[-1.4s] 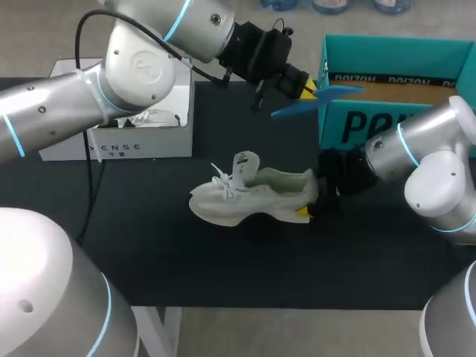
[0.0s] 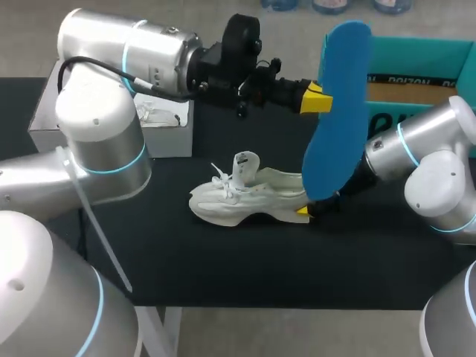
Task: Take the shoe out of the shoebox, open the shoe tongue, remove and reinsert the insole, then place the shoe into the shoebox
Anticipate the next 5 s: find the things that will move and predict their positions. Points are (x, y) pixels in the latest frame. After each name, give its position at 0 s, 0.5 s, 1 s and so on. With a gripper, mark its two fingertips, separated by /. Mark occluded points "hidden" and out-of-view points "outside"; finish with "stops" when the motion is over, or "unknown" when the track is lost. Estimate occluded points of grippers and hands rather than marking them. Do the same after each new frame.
blue and black insole: (339, 113) (326, 130) (312, 147) (298, 164) (289, 164) stops
robot's left gripper: (330, 103)/(330, 103) (313, 116)/(313, 116) (301, 142)/(301, 142) (287, 149)/(287, 149) (277, 150)/(277, 150) stops
robot's right gripper: (299, 214)/(297, 190) (299, 214)/(297, 190) (299, 214)/(297, 190) (299, 215)/(297, 190) (307, 213)/(305, 183) (309, 201)/(306, 169) (302, 199)/(301, 167) (295, 193)/(297, 164) (289, 194)/(294, 165) (296, 190)/(299, 161) (279, 184)/(281, 157)

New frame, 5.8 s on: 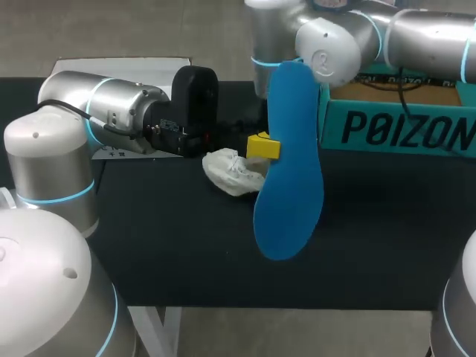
white sneaker: (257, 182) (254, 173) (258, 169) (260, 164) (257, 167) (256, 170) stops
blue and black insole: (289, 163) (289, 163) (289, 163) (289, 163) (289, 163) (289, 163) (289, 163) (287, 146) (274, 121) (267, 111) (266, 104)
robot's left gripper: (279, 148)/(279, 148) (279, 148)/(279, 148) (279, 148)/(279, 148) (279, 148)/(279, 148) (279, 148)/(279, 148) (279, 148)/(279, 148) (279, 148)/(279, 148) (278, 142)/(278, 142) (261, 115)/(261, 115) (256, 110)/(256, 110) (252, 104)/(252, 104)
robot's right gripper: (285, 172)/(285, 171) (274, 168)/(276, 167) (267, 170)/(269, 171) (271, 166)/(273, 167) (267, 168)/(269, 169) (257, 154)/(273, 158) (263, 144)/(290, 152) (277, 96)/(295, 121) (307, 70)/(309, 104) (312, 68)/(311, 103) (314, 64)/(313, 100)

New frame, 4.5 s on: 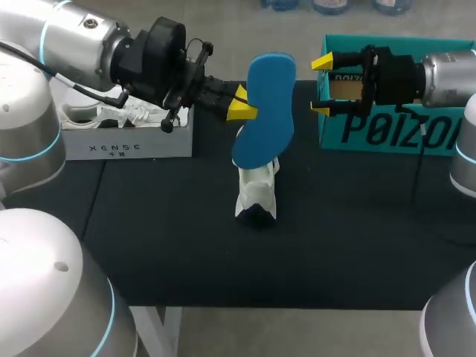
blue and black insole: (267, 111) (266, 104) (266, 98) (272, 93) (293, 94) (300, 97) (298, 101) (295, 108) (289, 119) (285, 123) (283, 127)
robot's left gripper: (256, 110)/(256, 110) (252, 104)/(252, 104) (252, 103)/(252, 103) (263, 93)/(263, 93) (288, 92)/(288, 92) (292, 108)/(292, 108) (290, 105)/(290, 105) (290, 106)/(283, 116) (284, 66)/(250, 99) (290, 56)/(244, 81) (289, 80)/(238, 90)
robot's right gripper: (312, 68)/(311, 103) (314, 64)/(313, 100) (314, 60)/(312, 99) (315, 51)/(310, 88) (305, 55)/(304, 82) (306, 67)/(306, 76) (303, 76)/(303, 81) (301, 81)/(301, 83) (292, 93)/(292, 96) (289, 96)/(289, 98) (286, 102)/(286, 104)

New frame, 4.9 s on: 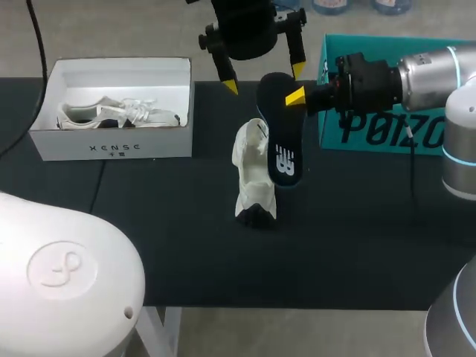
blue and black insole: (283, 128) (286, 126) (290, 123) (294, 120) (296, 111) (299, 103) (296, 99) (291, 100) (292, 102) (291, 105) (289, 108)
robot's left gripper: (292, 77)/(241, 89) (302, 71)/(252, 83) (310, 60)/(260, 75) (286, 25)/(241, 56) (275, 30)/(241, 69) (284, 54)/(260, 91) (279, 59)/(268, 93) (284, 79)/(282, 87) (283, 83)/(280, 94) (286, 85)/(283, 95) (288, 92)/(288, 94)
robot's right gripper: (286, 103)/(286, 105) (286, 102)/(286, 104) (288, 102)/(288, 104) (297, 96)/(297, 98) (302, 84)/(302, 86) (305, 74)/(305, 77) (299, 73)/(298, 76) (294, 74)/(294, 77) (295, 75)/(294, 77) (291, 76)/(291, 79) (294, 74)/(293, 83)

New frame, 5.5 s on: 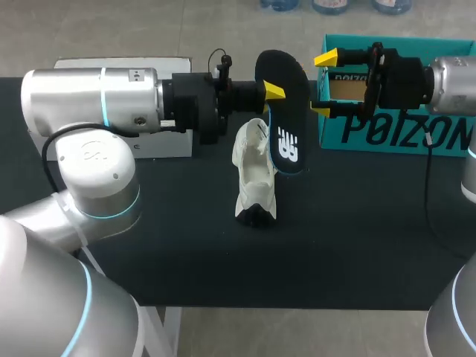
blue and black insole: (285, 111) (275, 114) (266, 118) (257, 121) (257, 121) (258, 123) (256, 129) (259, 162) (254, 169) (261, 175) (260, 174)
robot's left gripper: (284, 96)/(283, 98) (276, 97)/(275, 98) (259, 104)/(259, 106) (256, 106)/(255, 108) (256, 106)/(255, 108) (257, 108)/(257, 110) (254, 113)/(254, 115) (256, 153)/(255, 155) (255, 155)/(254, 157) (262, 172)/(262, 174) (261, 169)/(261, 171)
robot's right gripper: (314, 64)/(310, 102) (321, 66)/(316, 103) (339, 80)/(336, 112) (342, 80)/(341, 113) (342, 84)/(343, 114) (384, 92)/(393, 120) (411, 96)/(427, 128) stops

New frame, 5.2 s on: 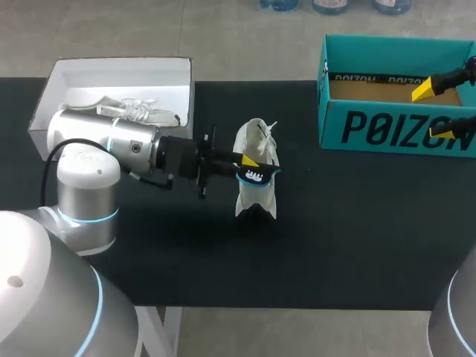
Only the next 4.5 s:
robot's left gripper: (258, 169)/(258, 170) (255, 170)/(255, 172) (250, 167)/(250, 169) (255, 163)/(255, 165) (259, 163)/(258, 169) (257, 165)/(257, 166) (255, 161)/(255, 163) (263, 157)/(260, 174) (256, 169)/(256, 170) (256, 164)/(256, 166)

